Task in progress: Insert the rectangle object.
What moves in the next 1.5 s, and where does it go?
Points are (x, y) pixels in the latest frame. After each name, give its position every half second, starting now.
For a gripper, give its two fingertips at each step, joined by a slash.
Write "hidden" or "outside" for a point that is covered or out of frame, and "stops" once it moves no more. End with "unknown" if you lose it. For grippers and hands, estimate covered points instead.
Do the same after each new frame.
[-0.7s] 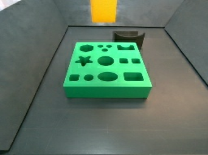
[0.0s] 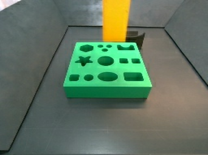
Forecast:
orange rectangular block: (116, 14) (128, 27) (136, 39) (143, 50)
robot gripper: outside (114, 15)/(144, 15) (124, 30)/(153, 30) (131, 43)/(160, 42)

